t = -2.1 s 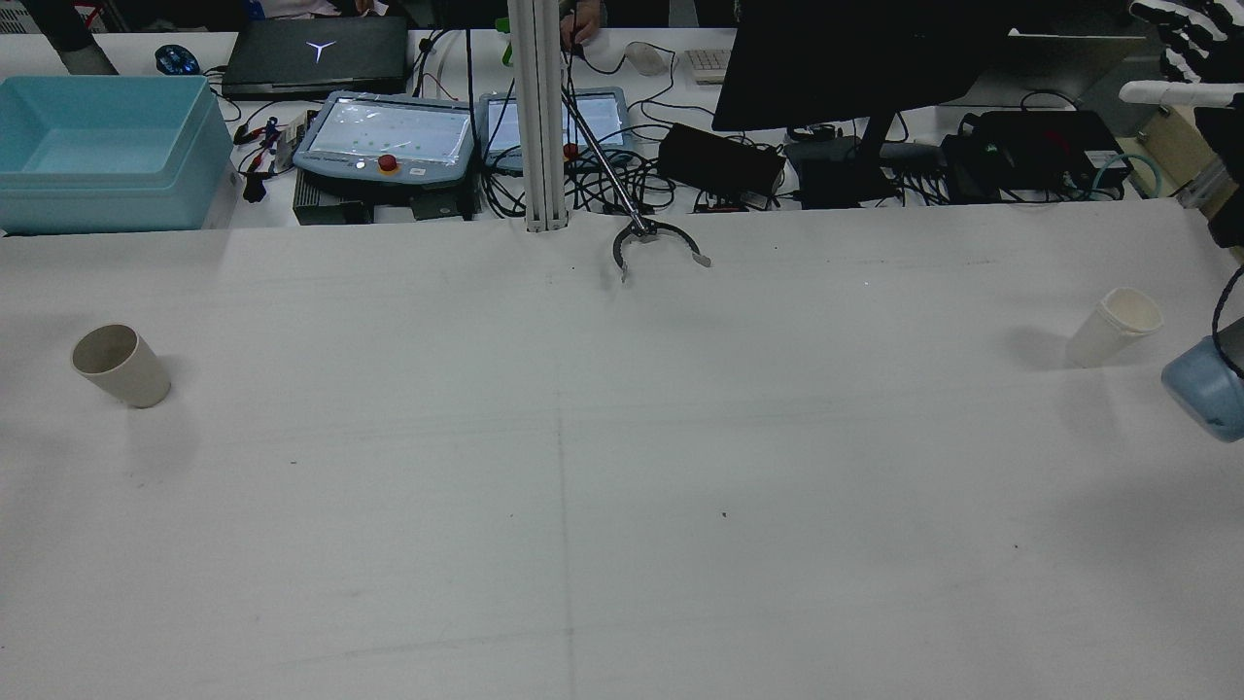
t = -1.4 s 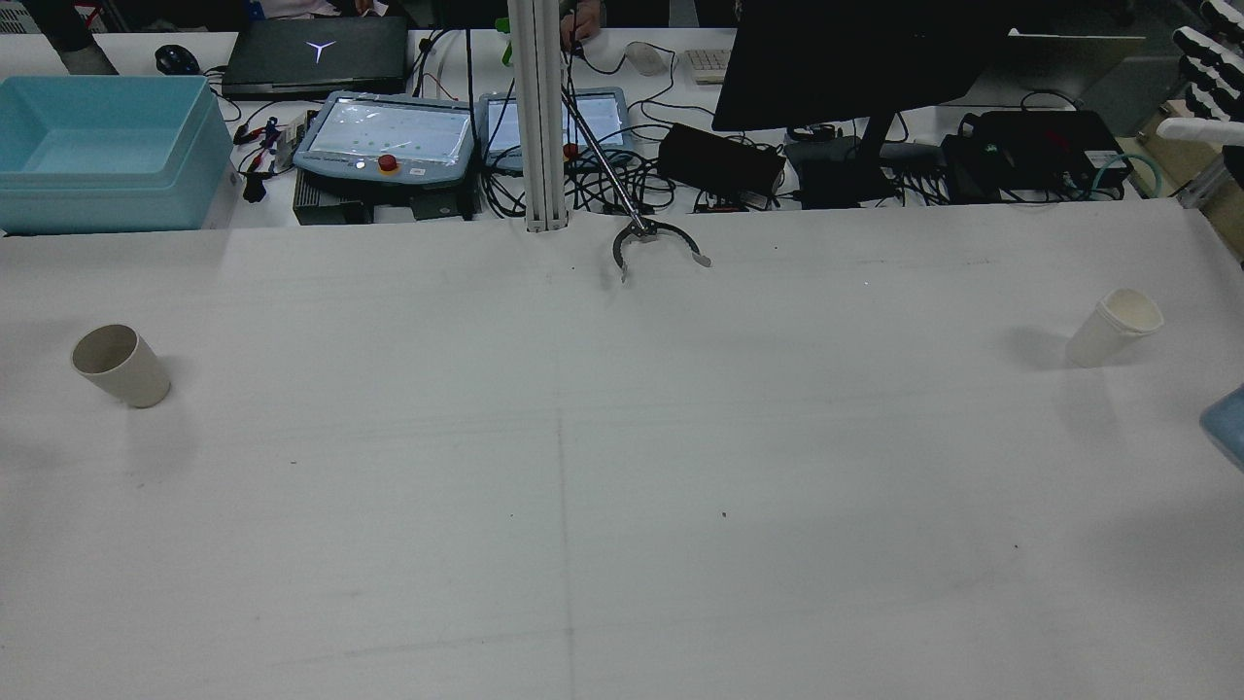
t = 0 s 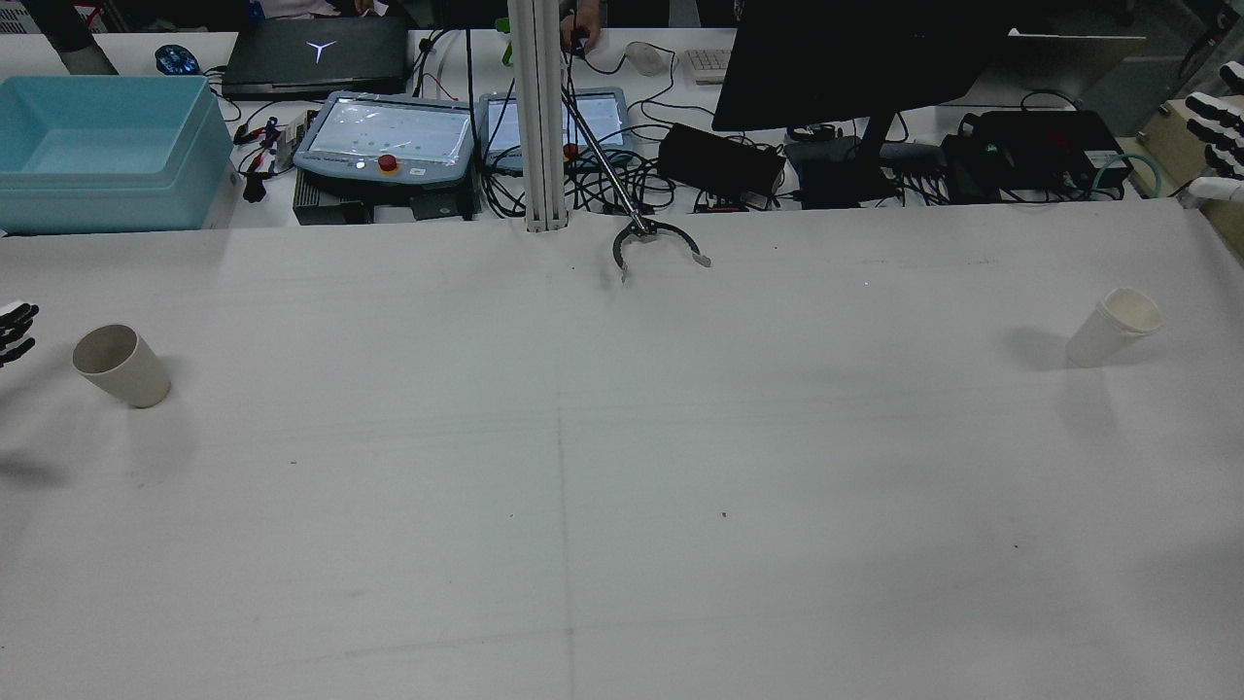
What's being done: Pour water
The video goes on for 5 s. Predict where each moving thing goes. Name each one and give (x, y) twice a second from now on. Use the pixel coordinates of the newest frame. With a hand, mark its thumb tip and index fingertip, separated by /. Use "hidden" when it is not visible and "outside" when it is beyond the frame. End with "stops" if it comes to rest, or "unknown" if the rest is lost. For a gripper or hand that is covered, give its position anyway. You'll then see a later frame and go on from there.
beige paper cup: (122, 366) (122, 366) (122, 366) (127, 365) (133, 364) (146, 358) (150, 352) (149, 351) (148, 349) (148, 348) (141, 330)
long reacher grabber tool: (618, 171) (618, 171) (618, 171) (618, 171) (618, 171) (618, 171) (618, 171) (618, 171) (618, 171) (618, 171) (634, 144)
left robot hand: (0, 412)/(27, 303) (0, 419)/(47, 297) (28, 427)/(72, 290) (78, 433)/(120, 297) (130, 438)/(170, 306) (157, 429)/(191, 299) (178, 402)/(192, 290) (181, 392)/(187, 295) (184, 383)/(181, 301) (186, 374)/(175, 307) (181, 357)/(167, 291)
right robot hand: (1190, 187)/(1221, 70) (1193, 190)/(1224, 73) (1199, 196)/(1230, 79) (1203, 201)/(1232, 86) (1206, 207)/(1234, 94) (1217, 203)/(1227, 111) (1226, 198)/(1238, 111) outside outside outside outside

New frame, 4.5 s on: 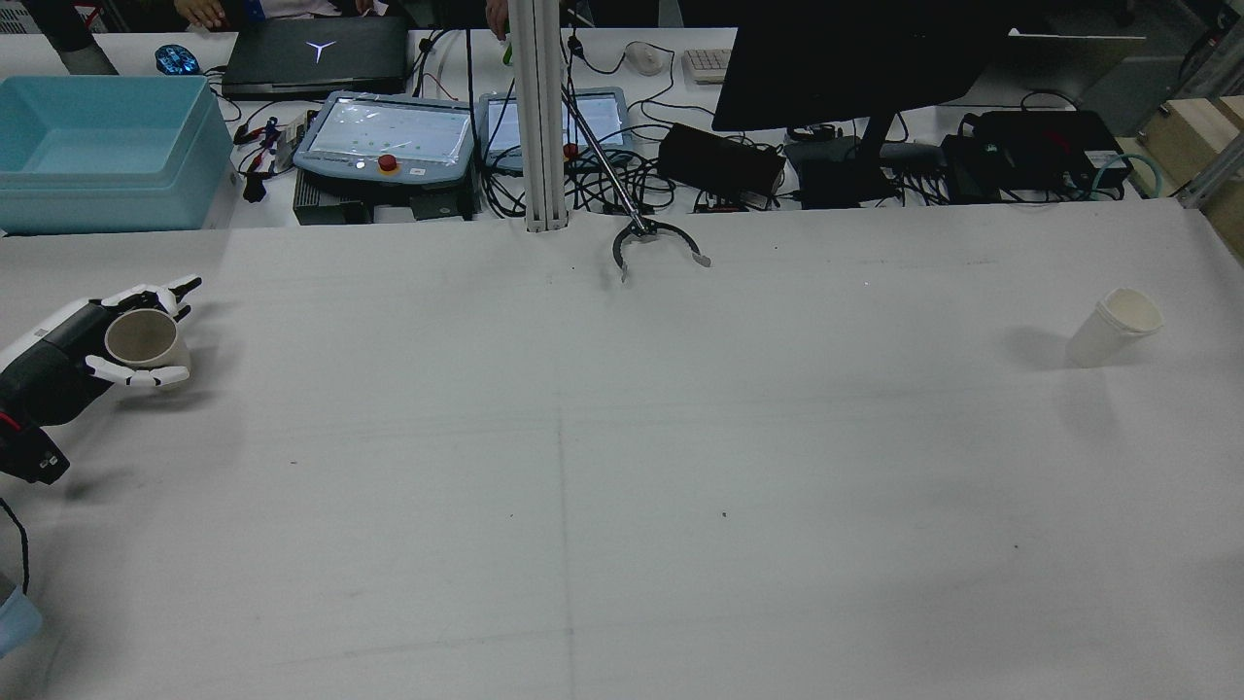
beige paper cup: (148, 348) (140, 329) (135, 311) (145, 299) (149, 293) stops
long reacher grabber tool: (618, 171) (635, 142) (651, 108) (663, 43) hidden hidden hidden hidden hidden hidden hidden
left robot hand: (187, 373)/(175, 307) (180, 356)/(167, 289) (176, 338)/(161, 272) (186, 324)/(172, 255) (190, 316)/(175, 246) stops
right robot hand: outside outside outside outside outside outside outside outside (1225, 376)/(1223, 288) (1178, 372)/(1184, 283) (1146, 364)/(1149, 279)

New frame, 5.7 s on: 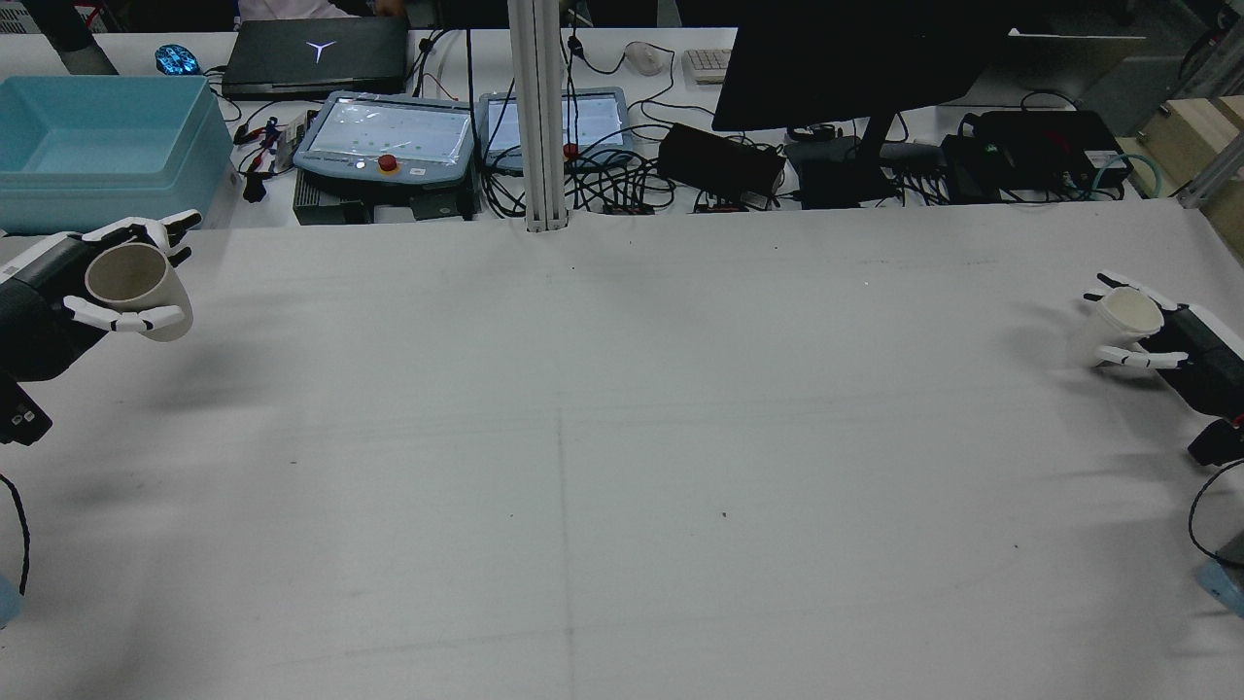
beige paper cup: (138, 290) (122, 292) (119, 292) (121, 294) (126, 291) (142, 288) (187, 297) (248, 321) (283, 343) (327, 337) (377, 351)
white paper cup: (1114, 327) (1117, 327) (1128, 334) (1133, 338) (1141, 326) (1150, 295) (1147, 257) (1110, 226) (1045, 188) (1009, 150) (960, 123)
left robot hand: (181, 313)/(165, 243) (165, 315)/(149, 247) (162, 315)/(146, 247) (163, 317)/(148, 249) (169, 314)/(152, 245) (185, 311)/(168, 241) (227, 322)/(215, 252) (285, 349)/(275, 279) (320, 374)/(315, 307) (363, 368)/(359, 302) (411, 385)/(410, 317)
right robot hand: (1100, 352)/(1100, 274) (1088, 349)/(1085, 277) (1087, 357)/(1088, 290) (1090, 358)/(1090, 295) (1097, 347)/(1097, 285) (1104, 313)/(1103, 260) (1099, 276)/(1097, 229) (1065, 250)/(1056, 199) (1003, 218)/(990, 168) (966, 187)/(951, 140) (933, 182)/(914, 107)

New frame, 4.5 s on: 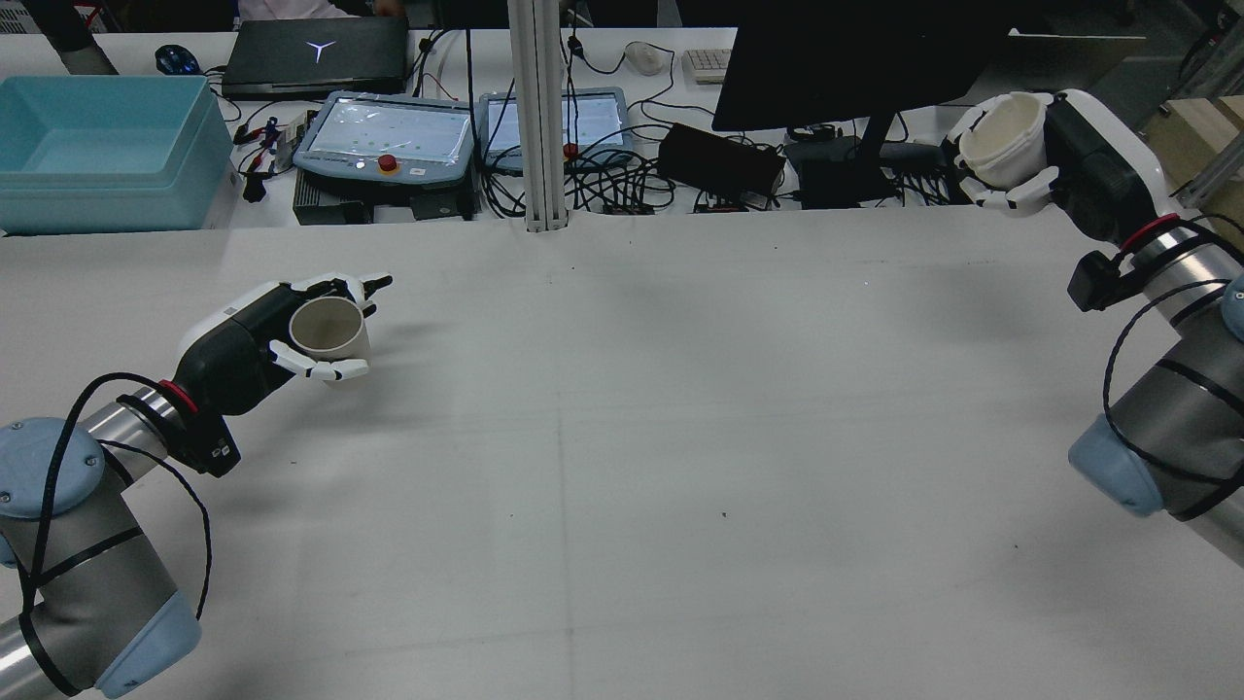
beige paper cup: (330, 336) (381, 351) (424, 345) (485, 333) (561, 330) (616, 318) (629, 328) (630, 328) (638, 324) (642, 316) (638, 306)
white paper cup: (1007, 148) (957, 121) (910, 101) (860, 76) (819, 83) (782, 103) (742, 135) (713, 199) (705, 227) (707, 234) (749, 196)
left robot hand: (365, 367)/(362, 301) (414, 386)/(413, 318) (457, 380)/(457, 312) (518, 366)/(518, 298) (593, 363)/(594, 293) (649, 349)/(647, 281) (660, 359)/(660, 291) (663, 360)/(663, 293) (671, 355)/(669, 288) (671, 349)/(672, 276) (668, 339)/(670, 264)
right robot hand: (964, 185)/(949, 138) (931, 181)/(912, 105) (890, 169)/(874, 75) (844, 146)/(835, 40) (809, 153)/(804, 33) (774, 172)/(771, 43) (742, 197)/(731, 74) (723, 255)/(690, 147) (710, 278)/(679, 175) (711, 283)/(681, 182) (749, 249)/(708, 163)

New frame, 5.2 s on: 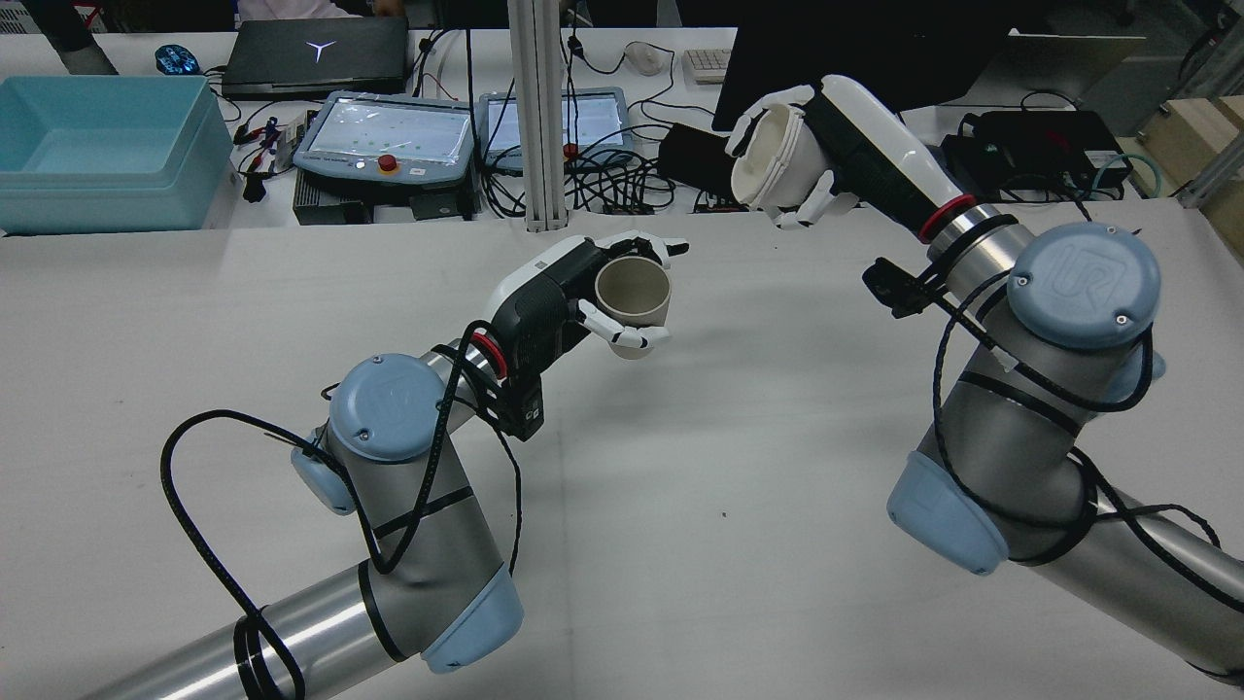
beige paper cup: (634, 301) (562, 294) (450, 237) (329, 155) (224, 165) (161, 210) (126, 262) (101, 303) (85, 334) (77, 355) (81, 362)
white paper cup: (785, 161) (957, 56) (1134, 26) (1234, 35) hidden hidden hidden (1239, 220) (1232, 221) (1226, 221) (1221, 220)
left robot hand: (667, 334)/(667, 261) (597, 323)/(595, 251) (486, 268)/(484, 192) (370, 188)/(366, 107) (266, 196)/(262, 113) (202, 241)/(199, 159) (164, 291)/(162, 216) (138, 332)/(136, 261) (121, 364)/(119, 295) (111, 386)/(110, 318) (114, 394)/(116, 324)
right robot hand: (781, 220)/(729, 148) (927, 124)/(890, 35) (1070, 58)/(1081, 3) (1198, 52)/(1216, 0) outside outside outside (1219, 232)/(1224, 184) (1203, 238)/(1202, 191) (1190, 240)/(1186, 194) (1184, 239)/(1178, 194)

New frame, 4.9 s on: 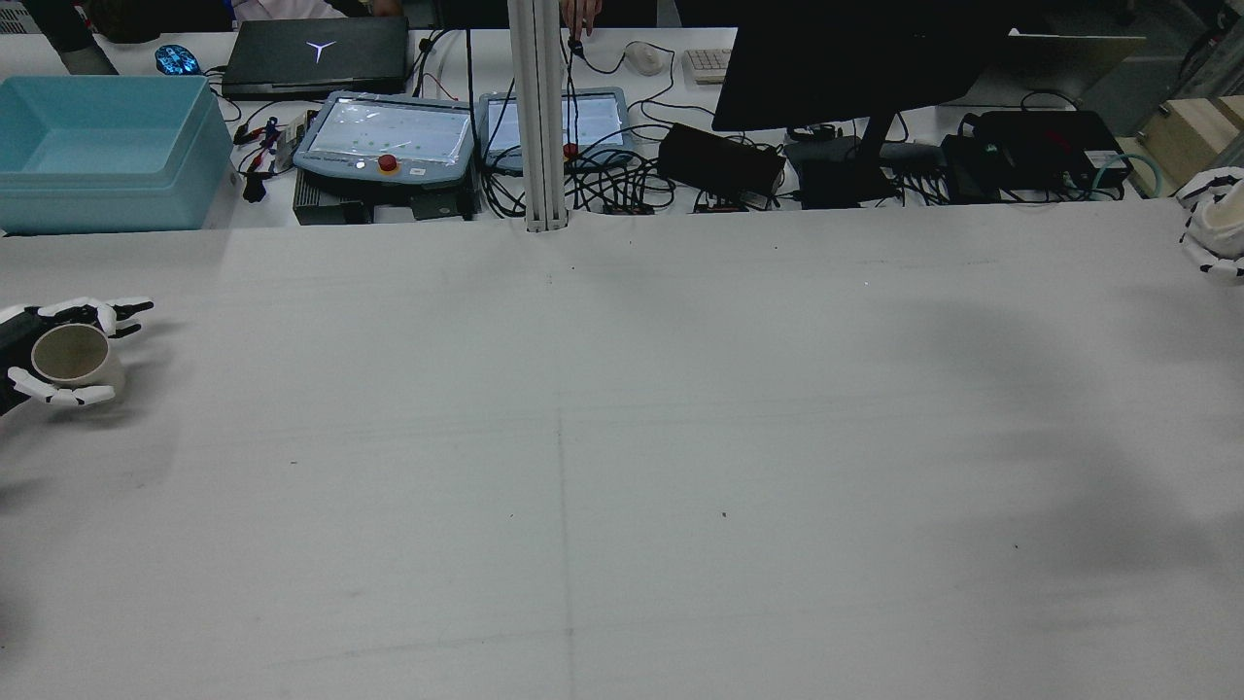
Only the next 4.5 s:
white paper cup: (1221, 220) (1221, 220) (1221, 220) (1218, 218) (1211, 212) (1191, 212) (1165, 220) (1139, 228) (1130, 250) (1126, 268)
left robot hand: (113, 393)/(111, 325) (119, 396)/(132, 320) (126, 400)/(154, 315) (112, 417)/(153, 310) (87, 424)/(135, 298) (55, 392)/(101, 270) (27, 341)/(65, 235) (0, 292)/(29, 202) stops
right robot hand: (1184, 239)/(1178, 194) (1184, 239)/(1177, 194) (1184, 239)/(1176, 194) (1180, 237)/(1173, 192) (1171, 231)/(1166, 184) (1151, 232)/(1146, 184) (1124, 240)/(1121, 192) (1098, 248)/(1096, 201) (1090, 271)/(1095, 230) (1088, 289)/(1090, 250)

